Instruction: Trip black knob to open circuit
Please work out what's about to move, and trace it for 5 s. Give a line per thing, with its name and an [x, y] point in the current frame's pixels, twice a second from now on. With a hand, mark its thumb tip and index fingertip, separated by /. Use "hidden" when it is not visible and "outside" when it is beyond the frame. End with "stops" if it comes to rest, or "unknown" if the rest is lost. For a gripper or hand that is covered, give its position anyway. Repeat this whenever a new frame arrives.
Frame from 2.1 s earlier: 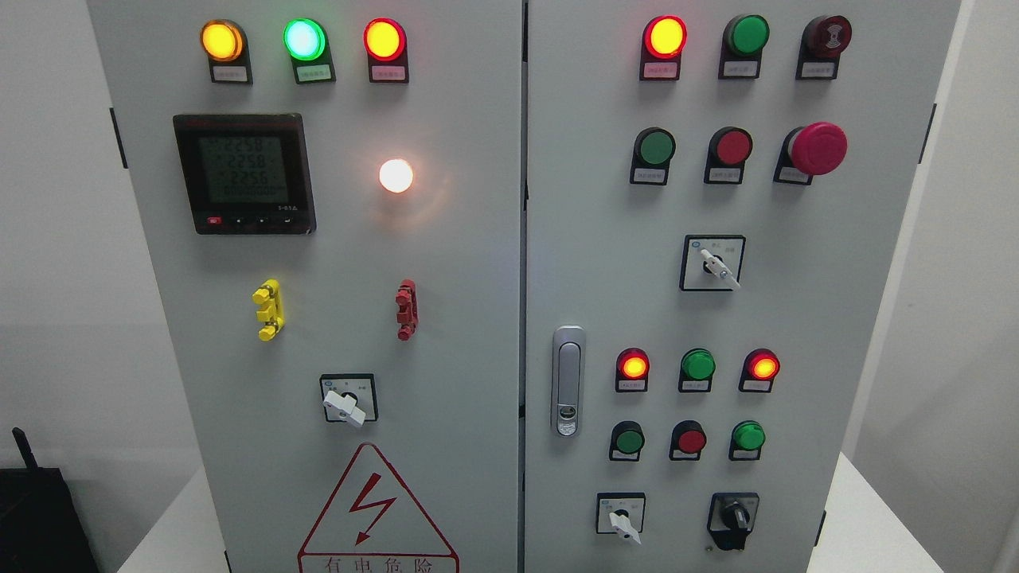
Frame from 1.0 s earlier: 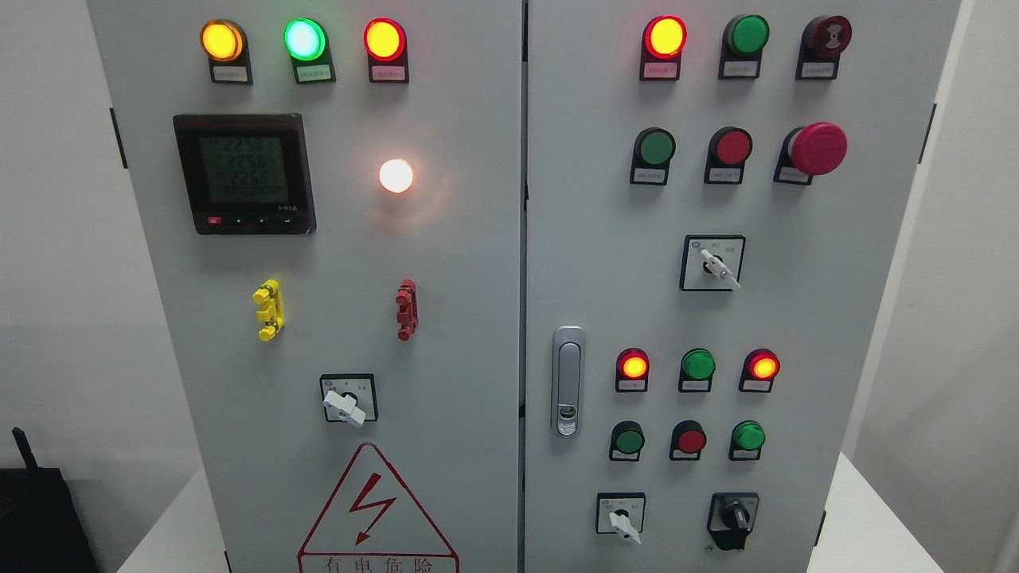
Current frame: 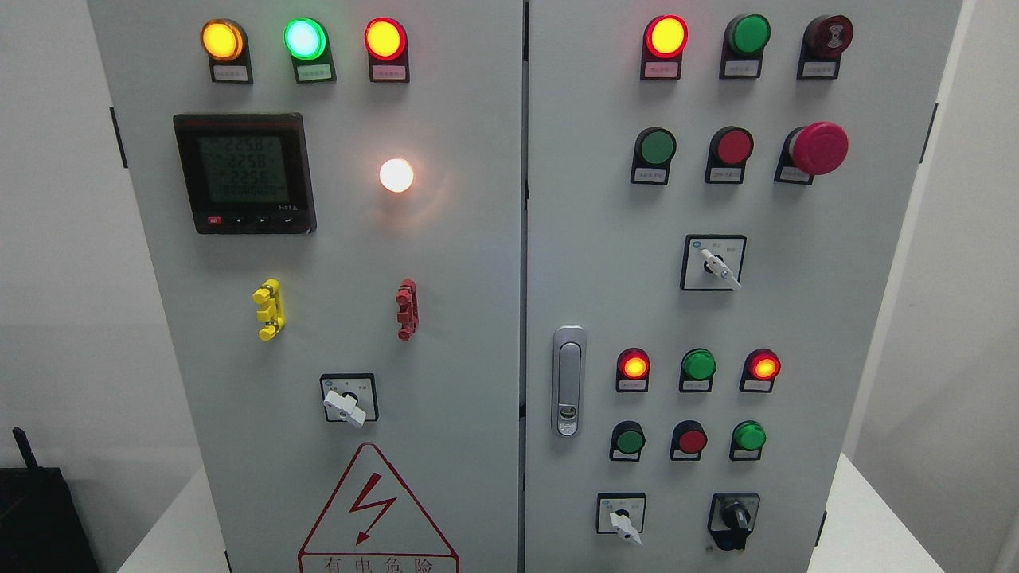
robot hand: outside outside outside outside outside outside outside [766, 571]/[776, 554] [758, 571]/[768, 549] [750, 571]/[760, 548] [744, 571]/[753, 544]

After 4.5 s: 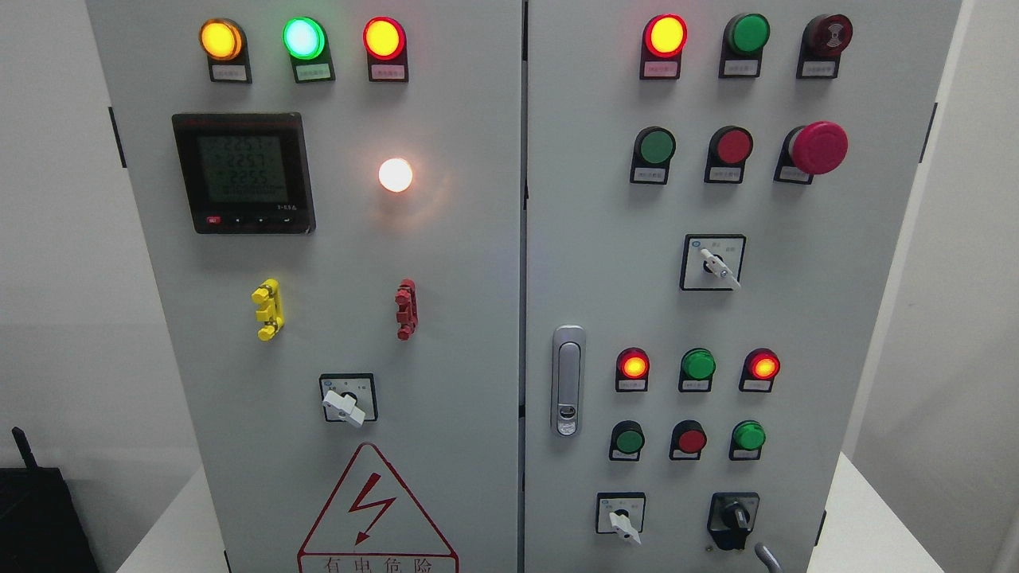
robot hand: [750, 571]/[759, 548] [744, 571]/[753, 544] [739, 571]/[747, 541] [735, 571]/[743, 540] [732, 571]/[740, 541] [728, 571]/[736, 541] [724, 571]/[732, 541] stops

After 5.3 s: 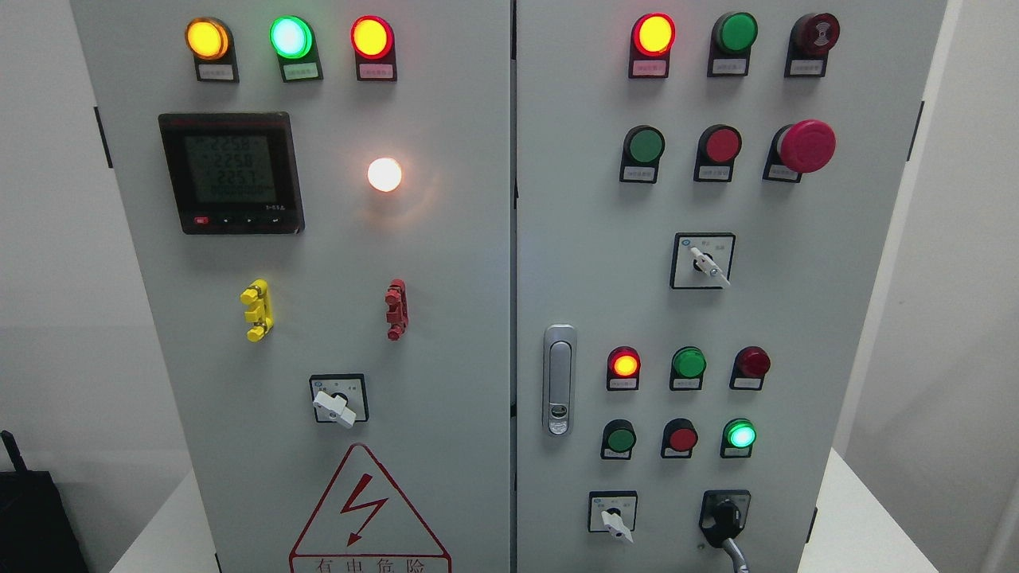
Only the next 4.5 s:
robot hand: [718, 571]/[726, 541] [720, 571]/[728, 542] [724, 571]/[732, 544] [728, 571]/[736, 547] [732, 571]/[740, 552] [742, 571]/[750, 551] outside outside outside outside

